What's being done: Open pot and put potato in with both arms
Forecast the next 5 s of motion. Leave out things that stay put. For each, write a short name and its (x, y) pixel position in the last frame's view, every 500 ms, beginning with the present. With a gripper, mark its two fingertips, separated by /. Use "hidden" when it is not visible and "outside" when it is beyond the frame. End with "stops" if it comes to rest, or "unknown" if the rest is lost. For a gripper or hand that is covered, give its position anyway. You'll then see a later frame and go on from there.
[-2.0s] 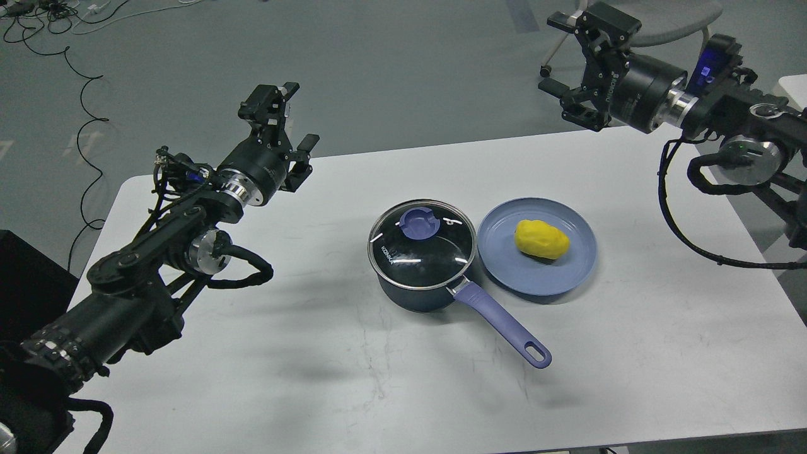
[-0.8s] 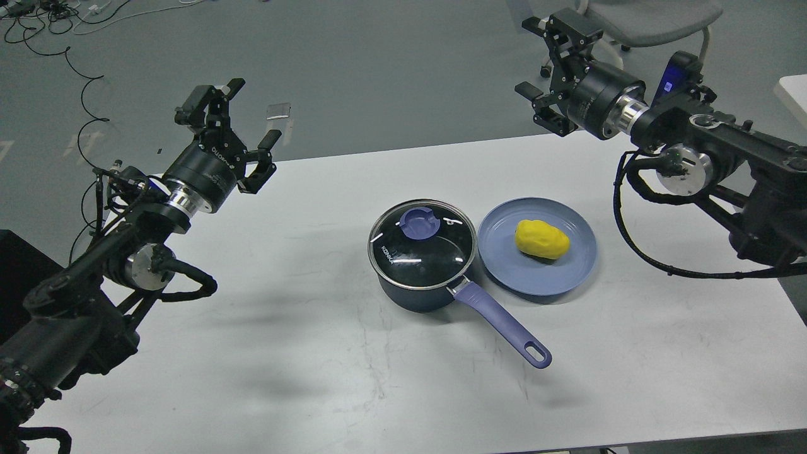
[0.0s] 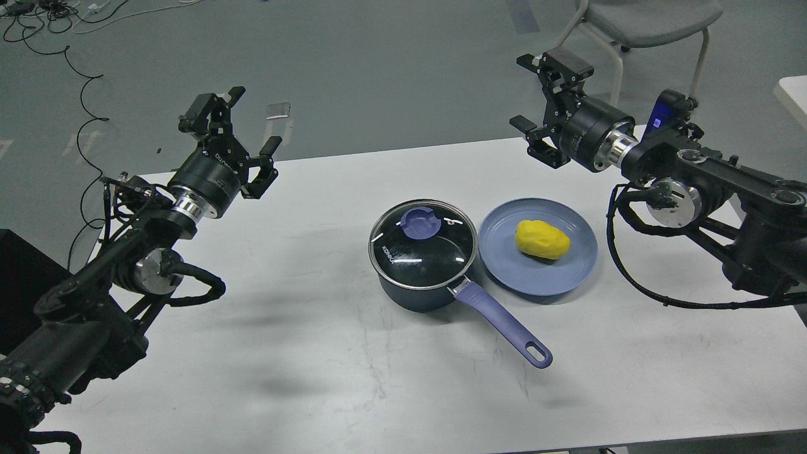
robot's left gripper: (234, 85)/(271, 129) (242, 88)/(279, 132) (259, 50)/(288, 98) (395, 134)/(365, 135) (440, 203)/(406, 167) (459, 241)/(429, 199) (448, 232)/(418, 192) (442, 240)/(413, 200) (442, 240)/(415, 204) (440, 232)/(431, 220) (436, 232)/(427, 220)
robot's right gripper: (524, 57)/(515, 114) (533, 47)/(523, 105) (602, 38)/(584, 96) (634, 44)/(614, 101) (646, 43)/(625, 101) (655, 50)/(634, 106) (657, 49)/(636, 106) (660, 48)/(639, 106) (661, 49)/(640, 106) (660, 54)/(640, 111) (661, 57)/(641, 113)

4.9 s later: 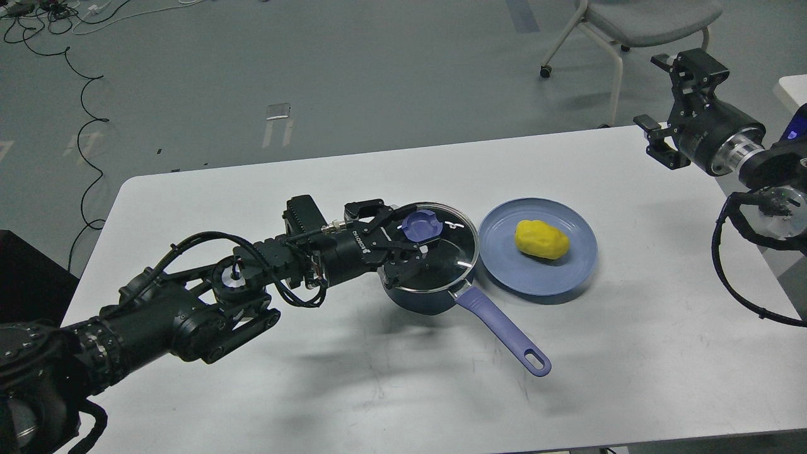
glass lid with blue knob: (425, 247) (417, 230) (352, 254) (286, 278) (265, 292) (268, 290) stops
robot's left gripper: (437, 233)/(429, 221) (429, 214)/(420, 201) (329, 176)/(319, 165) (271, 243)/(260, 233) (276, 276)/(262, 265) (281, 276)/(245, 254) (230, 125)/(193, 131) outside/(213, 27) outside/(244, 48) (227, 1)/(241, 57) (227, 2)/(241, 57)
robot's right gripper: (660, 56)/(641, 113) (663, 57)/(643, 113) (663, 55)/(643, 111) (664, 56)/(644, 112) (667, 58)/(647, 114) (676, 55)/(656, 112) (644, 57)/(636, 111) (557, 171)/(596, 164) (554, 222)/(583, 189) (534, 251)/(555, 215) (522, 253)/(539, 224)

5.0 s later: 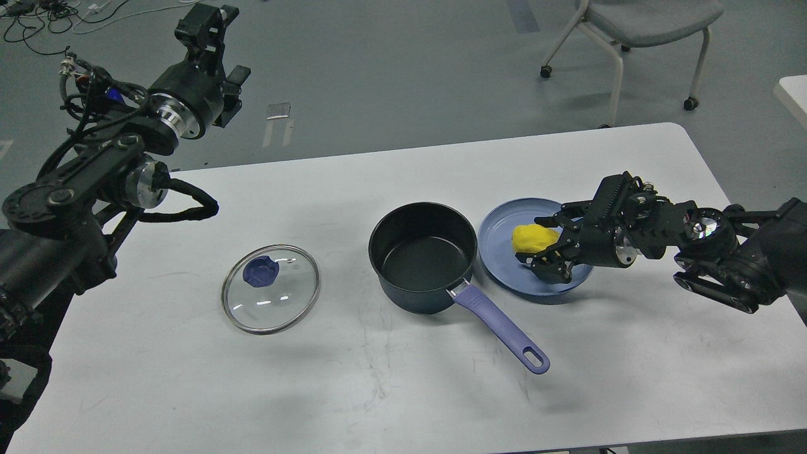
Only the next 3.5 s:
yellow potato: (538, 241) (526, 220) (489, 196) (445, 223) (401, 250) (412, 267) (420, 270) (427, 272)
robot's left gripper: (227, 2)/(241, 57) (230, 8)/(244, 63) (234, 10)/(246, 65) (237, 17)/(250, 70) (233, 16)/(246, 70) (223, 2)/(240, 57) (238, 70)/(270, 119) (248, 100)/(282, 146)
robot's right gripper: (522, 254)/(538, 225) (525, 247)/(534, 231) (449, 184)/(459, 166) (408, 249)/(418, 219) (397, 240)/(417, 196) (399, 56)/(434, 66) outside/(539, 47) (582, 14)/(566, 74)

